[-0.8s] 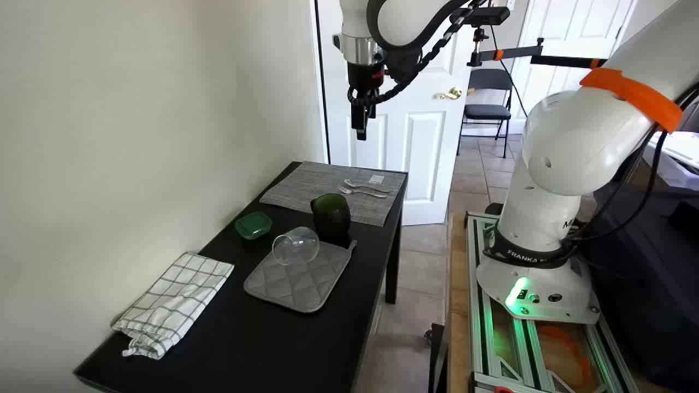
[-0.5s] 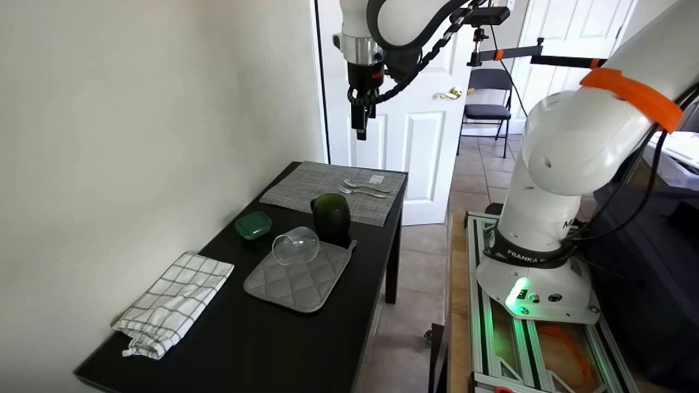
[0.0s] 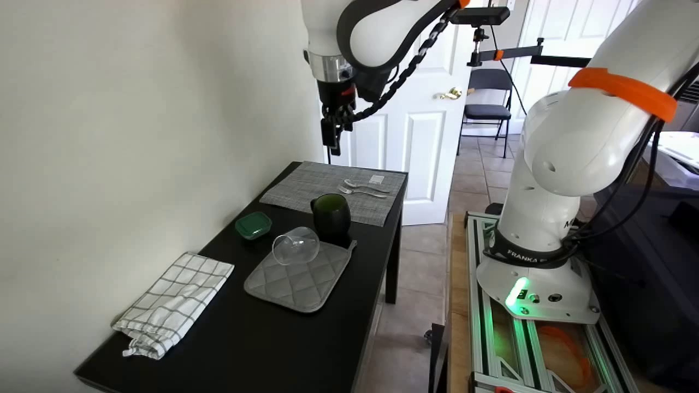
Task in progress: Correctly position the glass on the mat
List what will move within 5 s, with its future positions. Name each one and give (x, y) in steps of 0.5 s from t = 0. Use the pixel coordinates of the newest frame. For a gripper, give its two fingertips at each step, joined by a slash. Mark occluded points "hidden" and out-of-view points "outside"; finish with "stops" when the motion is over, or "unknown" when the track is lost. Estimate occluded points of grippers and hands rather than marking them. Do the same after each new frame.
gripper: (348, 130)/(338, 153) (314, 161)/(301, 186) (291, 192)/(282, 221) (287, 203)/(281, 235) (297, 209)/(293, 242) (301, 209)/(297, 242) (299, 204)/(294, 237) (295, 207)/(289, 241) (293, 209)/(285, 242) (283, 212)/(273, 245) (290, 214)/(282, 246)

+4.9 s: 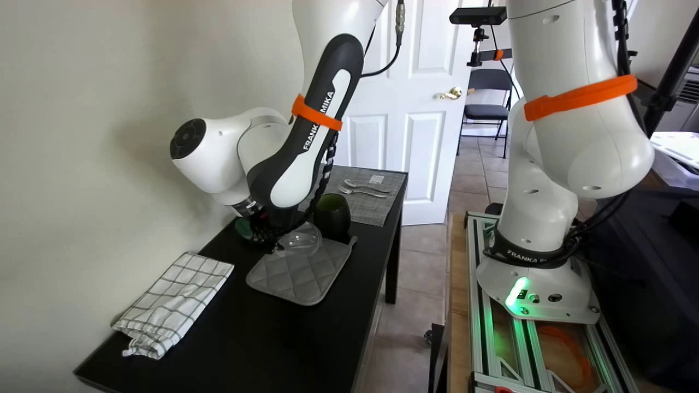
clear drinking glass: (298, 240) (295, 243) (292, 246) (293, 241) (271, 247) (272, 255) (277, 262) (283, 260) stops
gripper: (289, 214)/(280, 246) (295, 222)/(290, 241) (294, 225)/(293, 228) (296, 221)/(295, 224) (275, 225)/(274, 228) (276, 241)/(275, 244) (282, 243)/(281, 247) (282, 230)/(274, 250) (278, 213)/(263, 244) (274, 202)/(256, 231) (280, 192)/(259, 218)

